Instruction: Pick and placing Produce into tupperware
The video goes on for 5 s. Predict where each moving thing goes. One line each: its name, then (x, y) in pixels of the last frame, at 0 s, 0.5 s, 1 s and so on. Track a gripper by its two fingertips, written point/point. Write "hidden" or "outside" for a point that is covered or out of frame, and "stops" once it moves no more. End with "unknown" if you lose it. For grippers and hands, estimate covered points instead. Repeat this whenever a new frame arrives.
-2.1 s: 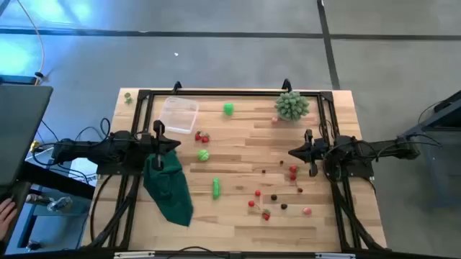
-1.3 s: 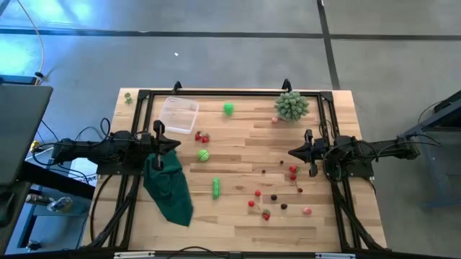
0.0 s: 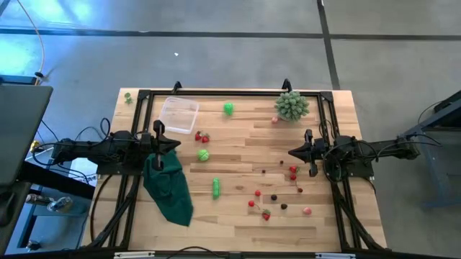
clear plastic container: (179, 115) (179, 115) (179, 115) (179, 115) (179, 115) (180, 116) (185, 118) (191, 120) (201, 127) (217, 143) (228, 154)
red strawberry: (205, 138) (205, 138) (205, 138) (205, 138) (205, 138) (206, 138) (208, 140) (210, 141) (215, 148) (225, 164) (231, 176)
robot's left gripper: (181, 143)/(181, 143) (179, 141)/(179, 141) (172, 129)/(172, 129) (153, 117)/(153, 117) (165, 101)/(165, 101) (188, 99)/(188, 99) (187, 107)/(187, 107) (196, 118)/(196, 118) (216, 132)/(216, 132) (226, 154)/(226, 154) (233, 174)/(233, 174)
robot's right gripper: (288, 153)/(288, 153) (288, 145)/(288, 145) (289, 139)/(289, 139) (310, 133)/(310, 133) (319, 126)/(319, 126) (318, 116)/(318, 116) (304, 126)/(304, 126) (301, 128)/(301, 128) (301, 131)/(301, 131) (301, 134)/(301, 134) (301, 135)/(301, 135)

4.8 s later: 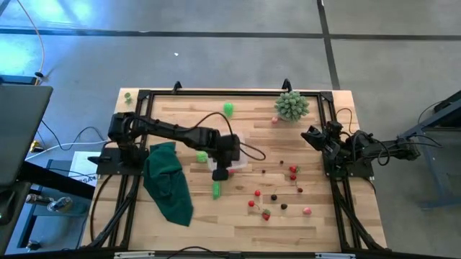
robot's left gripper: (231, 167)/(231, 167) (233, 168)/(233, 168) (225, 146)/(225, 146) (229, 139)/(229, 139) (239, 153)/(239, 153) (245, 155)/(245, 155) (247, 156)/(247, 156) (238, 145)/(238, 145) (213, 126)/(213, 126) (201, 127)/(201, 127) (190, 133)/(190, 133)

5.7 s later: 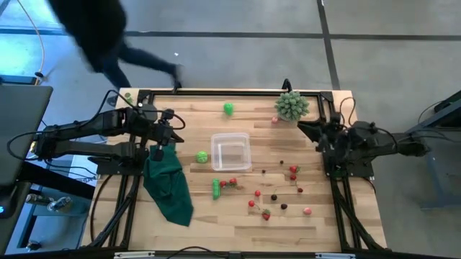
robot's right gripper: (296, 124)/(296, 122) (265, 107)/(267, 104) (232, 95)/(238, 91) (224, 95)/(230, 94) (224, 107)/(230, 106) (224, 104)/(236, 101) (224, 106)/(236, 104) (222, 111)/(234, 109) (223, 109)/(235, 107) (224, 111)/(235, 109) (226, 111)/(236, 109)

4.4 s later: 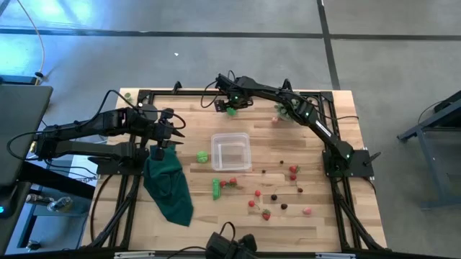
green toy bell pepper: (230, 109) (232, 109) (231, 108) (230, 105) (225, 100) (220, 121) (224, 141) (227, 146) stops
robot's right gripper: (224, 112)/(236, 110) (226, 111)/(236, 109) (227, 112)/(235, 110) (225, 108)/(233, 106) (220, 106)/(226, 101) (220, 127)/(224, 117) (225, 153)/(229, 144) (226, 155)/(230, 148) (227, 157)/(230, 149) (226, 156)/(230, 147) (223, 152)/(227, 141)

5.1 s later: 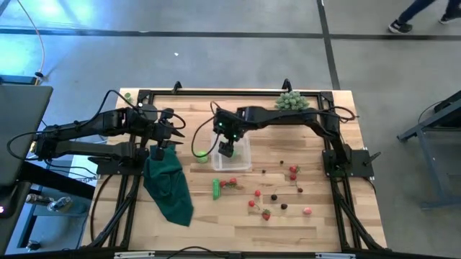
red strawberry: (294, 169) (294, 169) (294, 169) (294, 169) hidden hidden hidden hidden hidden hidden (256, 129)
robot's right gripper: (221, 149)/(225, 138) (228, 140)/(231, 128) (271, 151)/(280, 144) (291, 164)/(299, 156) (292, 170)/(299, 162) (291, 172)/(298, 164) (291, 174)/(297, 167) (291, 173)/(296, 167) (292, 172)/(296, 168) (289, 164)/(292, 160) (260, 135)/(263, 130)

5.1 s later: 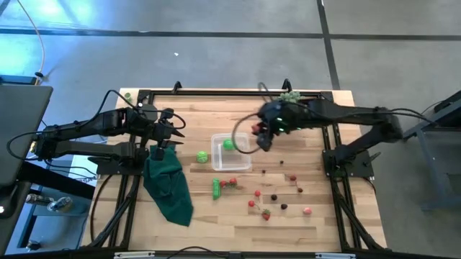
red strawberry: (256, 129) hidden hidden hidden hidden hidden (235, 155) stops
robot's right gripper: (253, 132)/(256, 127) (236, 152)/(238, 147) (234, 158)/(236, 153) (233, 158)/(235, 152) (233, 159)/(235, 152) (238, 134)/(242, 127) (260, 113)/(268, 111) (260, 125)/(267, 129) (270, 121)/(276, 125) stops

